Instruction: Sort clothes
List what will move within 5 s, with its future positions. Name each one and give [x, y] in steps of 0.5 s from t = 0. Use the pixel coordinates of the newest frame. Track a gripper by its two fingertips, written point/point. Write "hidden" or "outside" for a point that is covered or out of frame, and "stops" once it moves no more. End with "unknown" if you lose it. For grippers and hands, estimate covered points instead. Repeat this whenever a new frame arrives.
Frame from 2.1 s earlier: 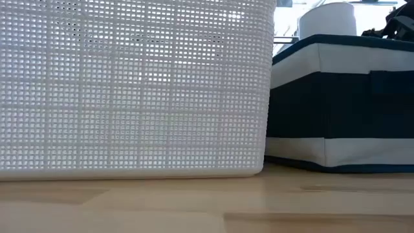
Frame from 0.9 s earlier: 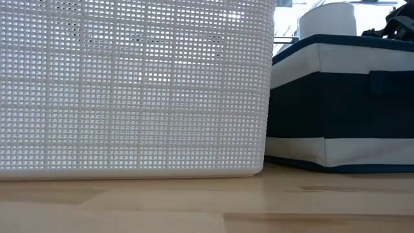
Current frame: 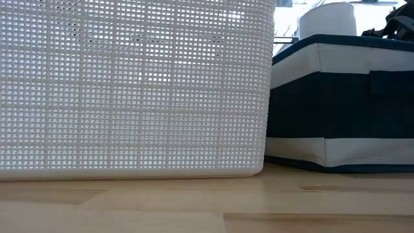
left gripper: outside outside outside outside [107, 61]/[136, 58] [104, 61]/[131, 58] [100, 61]/[124, 58] [122, 69]/[146, 62] [152, 81]/[175, 72] [144, 82]/[163, 80] [146, 82]/[166, 80]

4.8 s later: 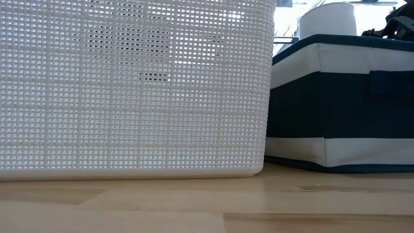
dark garment: hidden hidden [148, 78] [148, 74] [149, 72] [149, 72] [149, 71] [149, 69] [165, 36] hidden [139, 29]
left gripper: [146, 83]/[167, 81] [147, 80]/[164, 79] [144, 71]/[157, 71] [138, 59]/[148, 59] [137, 55]/[148, 55] [138, 55]/[148, 55] [139, 52]/[149, 52] [138, 45]/[148, 45] [155, 13]/[165, 13] outside outside

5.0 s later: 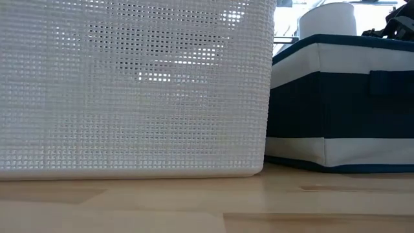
dark garment: [139, 29] [171, 59] [116, 91] [129, 107] [142, 123] stops
dark garment: hidden hidden hidden hidden hidden hidden hidden hidden [173, 58] [192, 42] [190, 36]
left gripper: outside outside outside outside outside [158, 55]/[186, 52] [162, 63]/[186, 61] [171, 59]/[185, 57] [167, 45]/[176, 44] [185, 18]/[195, 18] outside

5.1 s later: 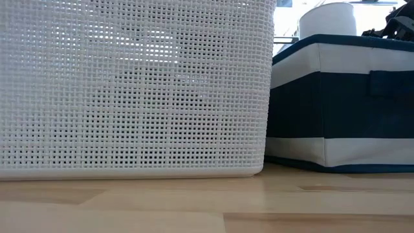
white mesh laundry basket: [135, 87] [135, 87] [135, 87] [137, 88] [143, 88] stops
dark garment: [142, 123] [142, 123] [142, 123] [146, 125] [154, 129] stops
dark garment: [188, 36] [150, 63] [141, 80] [143, 88] [152, 91] stops
left gripper: outside outside [118, 39]/[136, 38] [118, 56]/[150, 53] [119, 55]/[155, 52] [116, 42]/[141, 39] outside outside outside outside outside
right gripper: [361, 42]/[375, 42] [361, 42]/[375, 42] [361, 42]/[375, 42] [361, 42]/[375, 42] [361, 42]/[375, 42] [361, 42]/[375, 42] [361, 42]/[375, 42] [351, 42]/[369, 42] [300, 36]/[321, 36] [250, 30]/[274, 30] [232, 39]/[255, 40]

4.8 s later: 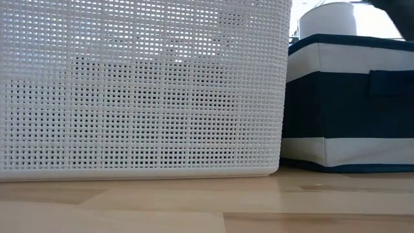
navy and white striped fabric bin: [343, 104] [343, 104] [349, 100] stops
fuzzy blue garment: hidden hidden [243, 61] [268, 32] [310, 26] [353, 19] [353, 19] [272, 16] [229, 26] [185, 36] [142, 45]
right gripper: [220, 26]/[246, 26] [249, 58]/[268, 61] [243, 39]/[250, 42] outside outside outside outside outside outside outside outside

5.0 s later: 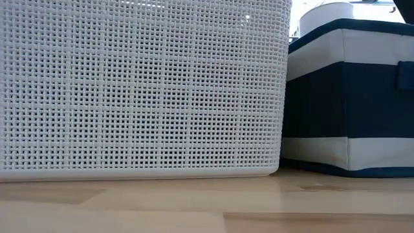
fuzzy blue garment: [142, 45] [140, 47] [138, 50] stops
right gripper: outside outside outside [268, 36]/[285, 39] [261, 46]/[276, 50] [254, 49]/[267, 52] [246, 26]/[259, 29] outside [251, 22]/[267, 26] [244, 21]/[262, 24] [237, 20]/[256, 23]

